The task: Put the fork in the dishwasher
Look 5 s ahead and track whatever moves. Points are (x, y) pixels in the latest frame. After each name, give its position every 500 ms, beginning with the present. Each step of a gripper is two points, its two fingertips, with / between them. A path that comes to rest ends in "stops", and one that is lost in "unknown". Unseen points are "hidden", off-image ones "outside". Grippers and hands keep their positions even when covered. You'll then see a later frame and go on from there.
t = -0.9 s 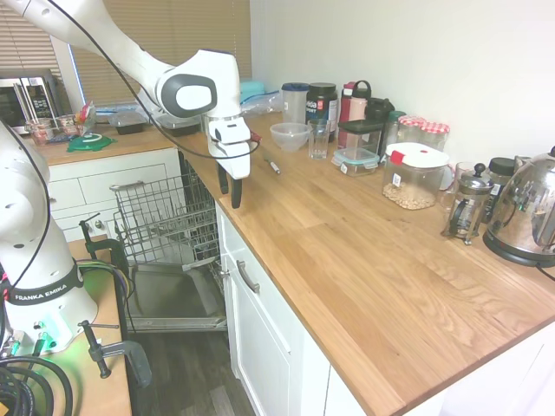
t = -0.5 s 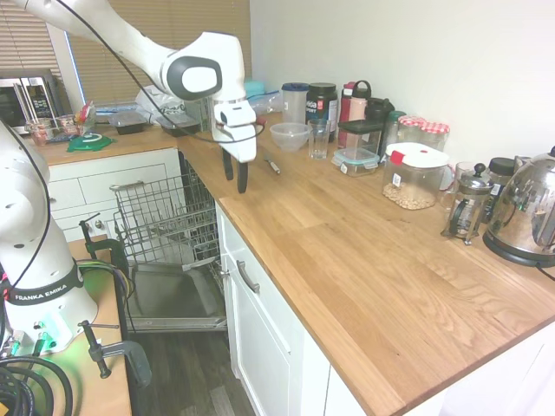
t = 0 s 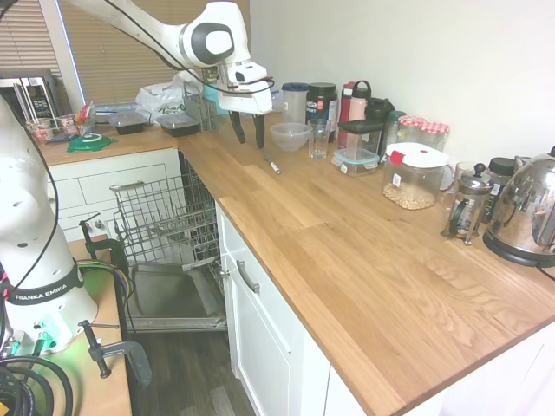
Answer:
small white marker-like utensil with dark end: (273, 166) (273, 166) (273, 166) (273, 166) (273, 166) (273, 166) (272, 166) (273, 167) (261, 161) (223, 144) (178, 155)
gripper: (261, 144)/(245, 141) (275, 152)/(257, 149) (282, 157)/(263, 153) (283, 167)/(264, 163) (283, 169)/(264, 165) (283, 169)/(264, 165) (279, 168)/(267, 166) (275, 167)/(272, 167) (267, 166)/(267, 166) (234, 144)/(233, 144) (165, 139)/(164, 139)

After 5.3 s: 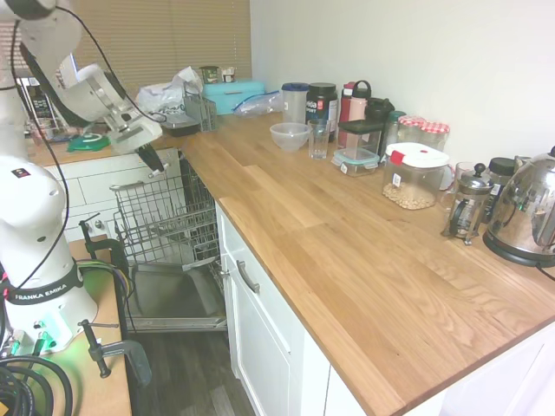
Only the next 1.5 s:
small white marker-like utensil with dark end: (159, 171) (166, 187) (174, 203) (179, 213)
gripper: (160, 164)/(160, 164) (161, 193)/(161, 193) (180, 209)/(180, 209) (180, 210)/(180, 210)

